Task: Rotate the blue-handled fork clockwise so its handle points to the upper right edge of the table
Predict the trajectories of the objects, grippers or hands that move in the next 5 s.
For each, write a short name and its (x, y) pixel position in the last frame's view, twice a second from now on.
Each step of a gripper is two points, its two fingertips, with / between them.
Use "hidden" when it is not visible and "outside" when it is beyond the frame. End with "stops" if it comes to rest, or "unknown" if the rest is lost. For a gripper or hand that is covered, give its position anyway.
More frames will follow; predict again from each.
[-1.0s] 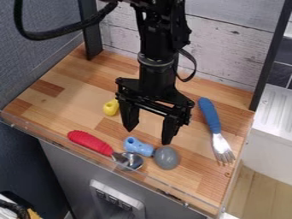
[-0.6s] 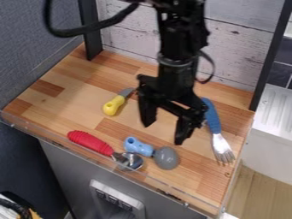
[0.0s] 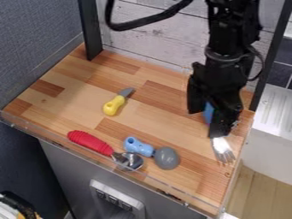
blue-handled fork: (216, 130) (216, 130) (216, 130) (219, 129) (223, 128) (226, 126) (227, 125) (223, 130) (221, 131) stops
black robot gripper: (193, 113)/(214, 137) (199, 112)/(226, 134) (198, 124)/(227, 143) (202, 129)/(224, 146) (208, 129)/(223, 143) (216, 131)/(226, 136) (216, 130)/(225, 134) (218, 114)/(225, 117) (203, 93)/(209, 95) (182, 72)/(188, 74) (146, 47)/(151, 48)

